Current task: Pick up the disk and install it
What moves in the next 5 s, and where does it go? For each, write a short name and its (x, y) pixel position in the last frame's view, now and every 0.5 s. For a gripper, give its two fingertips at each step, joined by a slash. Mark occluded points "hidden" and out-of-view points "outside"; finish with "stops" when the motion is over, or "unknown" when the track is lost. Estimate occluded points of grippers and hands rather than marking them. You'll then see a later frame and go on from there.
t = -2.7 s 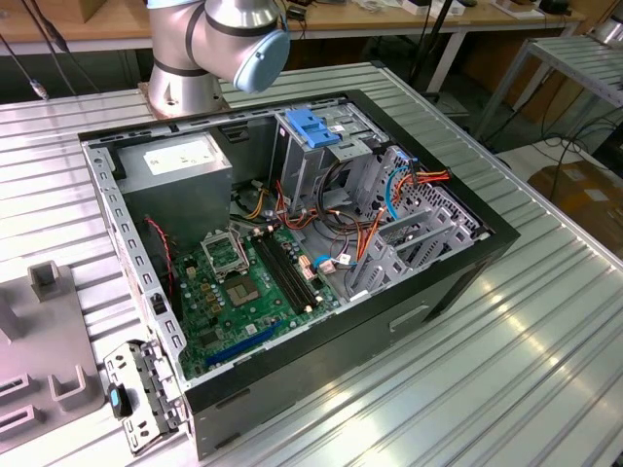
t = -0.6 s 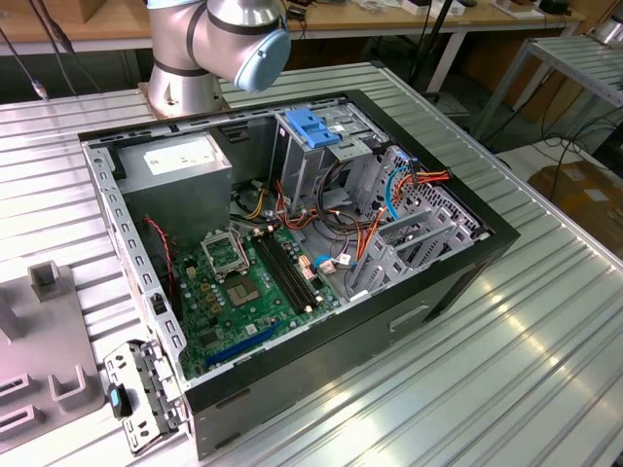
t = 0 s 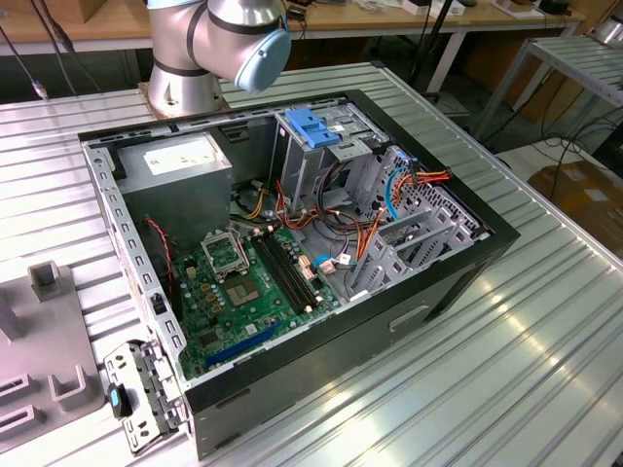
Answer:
hard drive in blue caddy: hidden hidden hidden hidden hidden hidden hidden (10, 142) (12, 133) (15, 124) (17, 115)

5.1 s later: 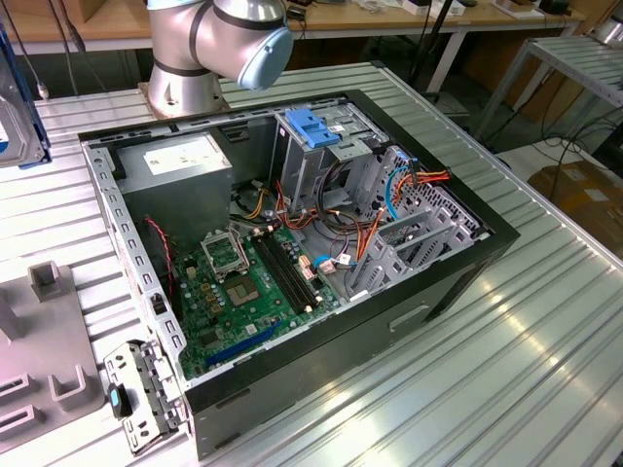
hard drive in blue caddy: (18, 113) (21, 105) (22, 102) (23, 103) (24, 105) (25, 106) (28, 105) (30, 104) (33, 103) (37, 101) (39, 101)

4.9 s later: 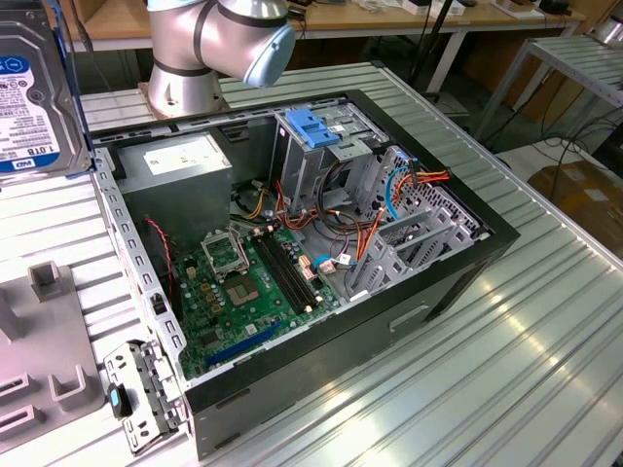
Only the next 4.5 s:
hard drive in blue caddy: (39, 101) (41, 101) (43, 100) (46, 100) (50, 100) (54, 100) (58, 99) (63, 98) (67, 98) (71, 97)
gripper: outside outside outside outside outside outside outside outside (3, 65)/(7, 85) (12, 65)/(16, 85)

